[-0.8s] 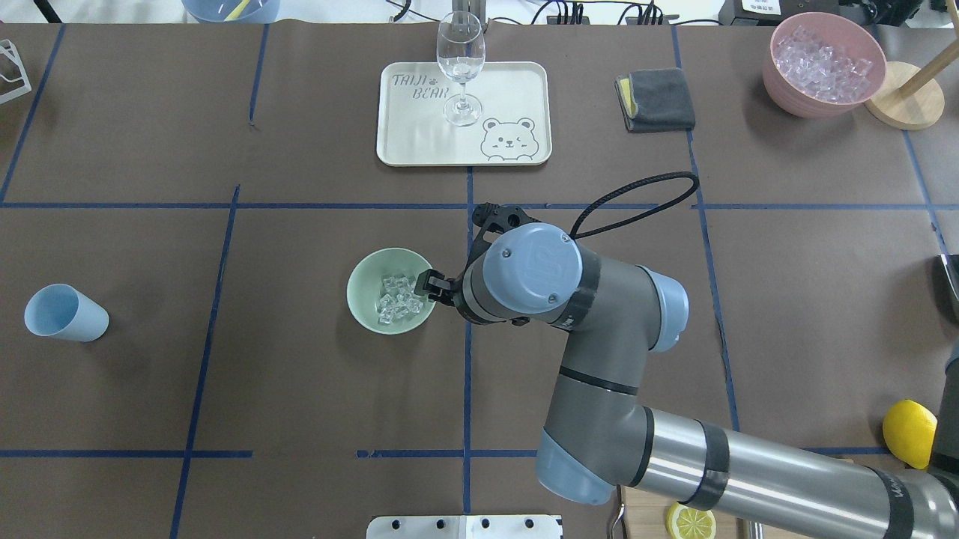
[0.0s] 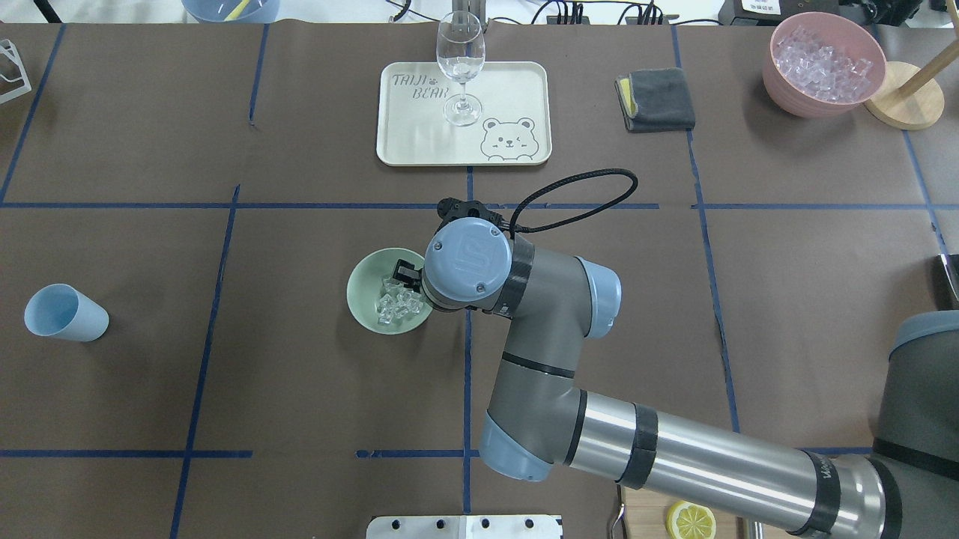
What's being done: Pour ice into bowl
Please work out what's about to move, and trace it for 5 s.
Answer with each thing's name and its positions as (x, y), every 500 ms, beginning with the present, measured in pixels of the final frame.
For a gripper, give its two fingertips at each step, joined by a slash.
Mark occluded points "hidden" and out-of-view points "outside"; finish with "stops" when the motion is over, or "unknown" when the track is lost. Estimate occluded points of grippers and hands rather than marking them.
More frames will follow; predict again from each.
green bowl with ice: (391, 290) (391, 290) (439, 275) (517, 250) (620, 249) (735, 261) (804, 267) (802, 279) stops
robot's right gripper: (413, 285)/(462, 301) (422, 297)/(448, 305) (432, 289)/(435, 290) (528, 266)/(531, 267) (696, 250)/(699, 250) (826, 271)/(830, 271) (831, 274)/(833, 274) (829, 284)/(833, 284) (818, 278)/(848, 283) (889, 243)/(940, 249) outside

